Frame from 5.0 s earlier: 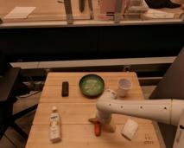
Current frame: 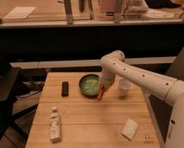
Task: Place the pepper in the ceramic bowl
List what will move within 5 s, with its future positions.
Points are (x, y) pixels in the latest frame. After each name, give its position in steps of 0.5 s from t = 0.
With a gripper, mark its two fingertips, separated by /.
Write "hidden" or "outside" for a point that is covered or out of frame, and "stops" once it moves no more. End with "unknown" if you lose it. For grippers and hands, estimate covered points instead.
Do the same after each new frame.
red pepper: (101, 93) (100, 93) (99, 92) (99, 92) (98, 92) (97, 92) (97, 91) (96, 91) (95, 91) (94, 91) (94, 90)
robot's right gripper: (103, 92)/(101, 91) (101, 90)/(99, 89) (98, 89)/(97, 88) (97, 88)/(95, 87) (97, 88)/(95, 87) (96, 88)/(95, 87) stops

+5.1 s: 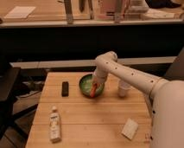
robot's right gripper: (95, 89)/(94, 88) (95, 89)/(94, 88) (95, 89)/(94, 88) (95, 89)/(94, 88) (96, 89)/(94, 88) (96, 89)/(94, 88) (96, 89)/(94, 88) (96, 89)/(94, 88) (96, 89)/(94, 88) (96, 89)/(94, 88) (99, 91)/(91, 87)

